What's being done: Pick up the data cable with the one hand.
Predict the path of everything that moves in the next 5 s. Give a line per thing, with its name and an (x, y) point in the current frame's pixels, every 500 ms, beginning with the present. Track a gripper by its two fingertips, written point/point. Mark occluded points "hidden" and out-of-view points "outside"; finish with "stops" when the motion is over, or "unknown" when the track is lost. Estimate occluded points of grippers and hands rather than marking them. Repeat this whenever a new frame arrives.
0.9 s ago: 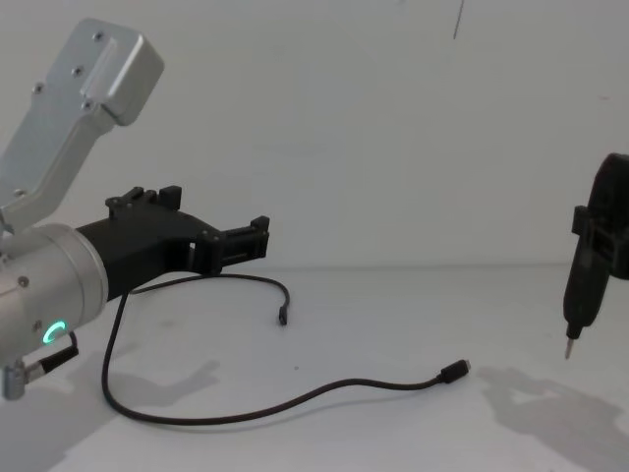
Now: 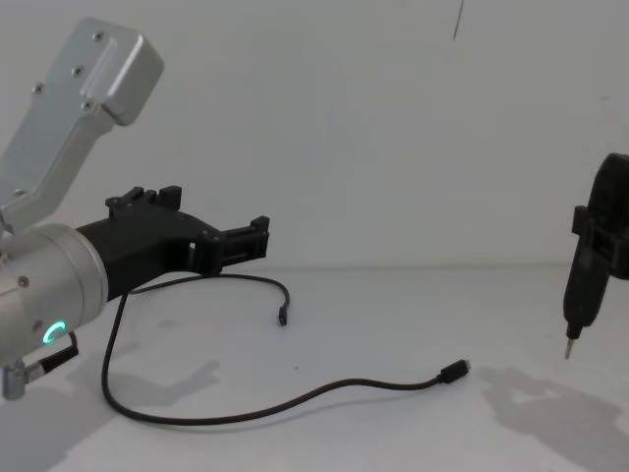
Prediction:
left gripper: (173, 196)/(261, 229) (176, 197)/(264, 230) (217, 213)/(300, 251) (260, 252)/(328, 296) (275, 293)/(329, 341) (266, 313)/(315, 356) (273, 321)/(322, 364) (284, 326)/(334, 371) (296, 331)/(347, 378) (306, 336)/(357, 387) (309, 345)/(359, 396)

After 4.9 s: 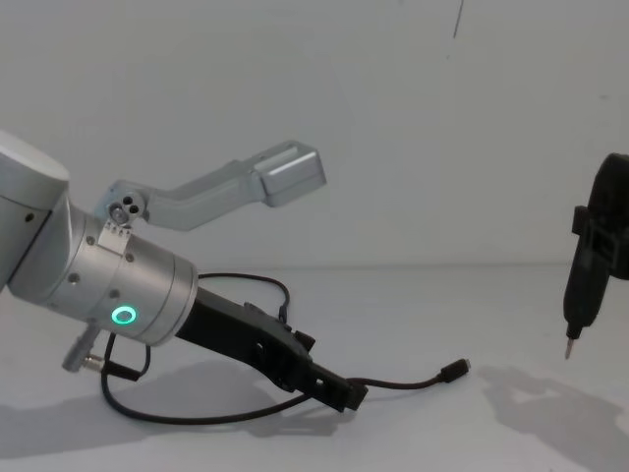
black data cable: (258, 361) (258, 361) (256, 356) (254, 350) (255, 339) (264, 308) (268, 294) stops
black voltage tester pen: (598, 246) (598, 246) (591, 229) (584, 212) (573, 184) (550, 118) (546, 88) (549, 94) (549, 114) (544, 118) (543, 121)
left gripper: (308, 343)/(360, 396) (313, 350)/(357, 396) (319, 348)/(350, 381) (326, 345)/(343, 366) (333, 332)/(339, 343) (340, 282)/(345, 292) (341, 262)/(348, 272) (342, 256)/(348, 266) stops
right gripper: (580, 219)/(596, 237) (580, 219)/(596, 237) (574, 203)/(590, 220) (567, 187)/(584, 203) (557, 159)/(575, 174) (535, 91)/(555, 103) (534, 60)/(552, 70) (537, 68)/(555, 78) (539, 88)/(556, 99) (533, 91)/(550, 103) (532, 93)/(550, 106)

